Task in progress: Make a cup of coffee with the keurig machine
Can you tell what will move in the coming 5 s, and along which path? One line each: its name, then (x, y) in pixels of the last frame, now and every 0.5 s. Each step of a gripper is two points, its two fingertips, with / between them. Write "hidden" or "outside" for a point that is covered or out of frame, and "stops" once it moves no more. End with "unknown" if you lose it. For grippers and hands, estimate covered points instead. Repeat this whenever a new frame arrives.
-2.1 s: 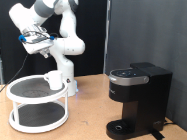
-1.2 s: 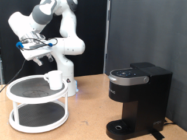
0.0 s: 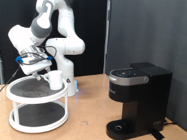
white mug: (55, 80) (55, 80) (55, 80) (54, 80) (55, 77) (56, 70) (60, 68) (70, 74) (82, 80) (89, 86) (92, 93)
gripper: (50, 75)/(42, 79) (50, 77)/(43, 80) (49, 77)/(44, 80) (47, 79)/(47, 79) (48, 77)/(48, 77) (48, 67)/(48, 67) (52, 67)/(52, 67) (62, 72)/(62, 73) (74, 77)/(74, 77) (80, 81)/(80, 81) (84, 88)/(84, 88)

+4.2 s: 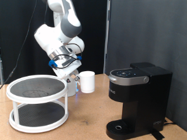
white mug: (86, 82) (90, 88) (93, 95) (97, 102) (101, 106) (107, 109) (112, 110) (116, 112) (117, 116) (118, 118) (119, 119)
gripper: (78, 79)/(78, 79) (81, 82)/(81, 82) (86, 92)/(86, 92) (89, 99)/(89, 99) (91, 103)/(91, 103) (99, 105)/(99, 105) (105, 106)/(105, 106) (108, 108)/(108, 108) (109, 111)/(109, 111) (110, 112)/(110, 112) (110, 109)/(109, 114)

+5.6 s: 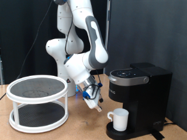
gripper: (102, 102)/(101, 109) (102, 97)/(102, 104) (104, 87)/(105, 93) (108, 76)/(110, 80) (114, 65)/(119, 69) (117, 52)/(123, 53) (116, 42)/(121, 42) (120, 36)/(124, 32) (116, 38)/(125, 33) (115, 40)/(125, 36) (115, 41)/(125, 37)

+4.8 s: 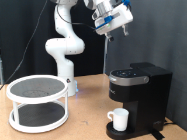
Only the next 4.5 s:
gripper: (114, 40)/(125, 36) (116, 45)/(127, 43) (118, 52)/(131, 51) (118, 55)/(130, 56) (120, 57)/(126, 57) (121, 61)/(122, 61) (121, 66)/(121, 66) (121, 70)/(121, 70) (121, 72)/(121, 72) (123, 72)/(123, 72)

